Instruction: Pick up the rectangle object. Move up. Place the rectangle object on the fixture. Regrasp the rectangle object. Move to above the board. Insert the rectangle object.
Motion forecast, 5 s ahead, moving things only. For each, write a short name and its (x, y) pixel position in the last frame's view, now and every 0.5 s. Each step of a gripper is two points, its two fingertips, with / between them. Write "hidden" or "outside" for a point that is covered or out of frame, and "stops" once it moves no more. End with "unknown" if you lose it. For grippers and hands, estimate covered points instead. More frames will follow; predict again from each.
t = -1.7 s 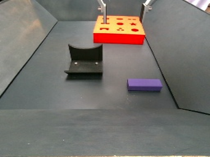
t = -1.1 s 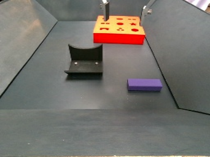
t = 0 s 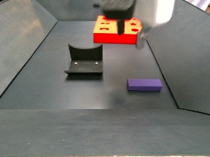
purple rectangular block: (144, 85) (144, 85) (144, 85) (144, 85) (144, 84) (144, 85) (145, 86) (145, 80) (150, 64) (155, 48) (152, 34)
gripper: (121, 35)/(138, 46) (126, 56)/(138, 72) (129, 71)/(134, 90) (136, 76)/(141, 94) (137, 77)/(141, 96) (137, 83)/(139, 91) (139, 83)/(141, 92) (138, 79)/(140, 87) (141, 66)/(143, 74) (145, 49)/(148, 57) (147, 31)/(152, 38)

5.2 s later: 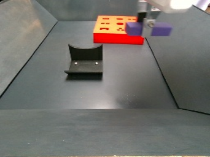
purple rectangular block: (149, 29) (126, 25) (109, 23) (94, 19) (85, 17) (84, 18) (86, 34) (86, 50) (85, 56) stops
gripper: (138, 29)/(144, 36) (119, 26)/(127, 31) (101, 24)/(112, 29) (87, 21)/(100, 24) (77, 20)/(91, 21) (76, 20)/(90, 20) (79, 37)/(91, 37) (80, 56)/(91, 55) (79, 62)/(90, 62) (71, 57)/(95, 56) (68, 41)/(94, 40)

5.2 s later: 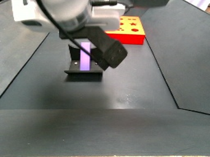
gripper: (67, 34)/(94, 33) (68, 8)/(95, 7) (69, 6)/(96, 4) (68, 7)/(96, 4) (69, 6)/(97, 5) (69, 5)/(98, 4) (69, 4)/(98, 2) (72, 18)/(100, 16) (74, 37)/(100, 34) (75, 50)/(99, 49) (74, 54)/(98, 52)

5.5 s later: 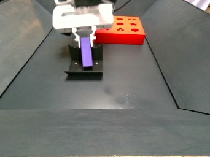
purple rectangular block: (87, 52) (88, 35) (89, 16) (90, 4) hidden hidden hidden hidden (110, 1) (109, 3) (108, 6)
gripper: (81, 49)/(92, 48) (82, 32)/(94, 31) (83, 11)/(95, 10) outside outside outside outside outside outside outside (104, 4)/(111, 5)

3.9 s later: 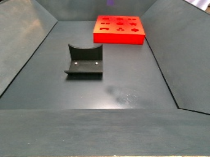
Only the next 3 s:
purple rectangular block: (111, 0) (110, 3) (109, 6) (107, 7) (105, 8) (107, 10) (107, 14)
gripper: outside outside (104, 4)/(111, 4) (103, 5)/(110, 5) (101, 5)/(108, 6) (103, 8)/(110, 8) (103, 13)/(110, 14)

